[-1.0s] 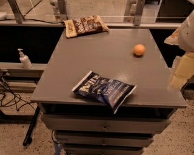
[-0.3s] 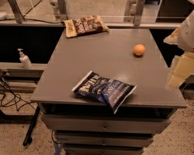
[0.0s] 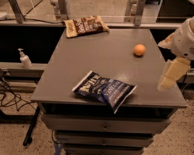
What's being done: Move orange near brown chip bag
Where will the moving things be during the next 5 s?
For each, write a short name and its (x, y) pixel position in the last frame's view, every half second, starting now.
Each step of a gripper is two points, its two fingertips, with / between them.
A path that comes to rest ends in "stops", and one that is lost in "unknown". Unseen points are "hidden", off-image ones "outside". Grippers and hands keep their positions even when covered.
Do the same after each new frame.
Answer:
orange: (139, 50) (139, 50) (139, 50) (139, 50) (139, 50) (134, 45) (128, 41) (124, 37) (123, 35) (117, 26) (112, 20)
robot gripper: (162, 89)/(159, 45) (147, 79)/(150, 42) (139, 70)/(144, 42) (135, 63)/(139, 43) (131, 55)/(134, 45) (126, 49)/(129, 40) (121, 42)/(124, 36) (118, 37)/(121, 33) (116, 35)/(119, 30) (111, 26)/(114, 22) (106, 19)/(109, 16)

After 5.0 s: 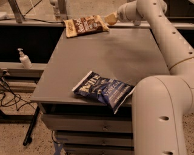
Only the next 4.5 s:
orange: (112, 20) (106, 26) (102, 30) (102, 30) (101, 31) (100, 32) (99, 33) (98, 33) (96, 32) (97, 32)
robot gripper: (106, 19)/(109, 16) (100, 26)/(103, 22) (96, 30)/(99, 26) (95, 30)/(99, 26) (95, 31)/(98, 27) (93, 31)/(97, 25) (90, 31)/(96, 22) (94, 29)/(100, 20) (106, 26)/(112, 17) (117, 30)/(122, 20)

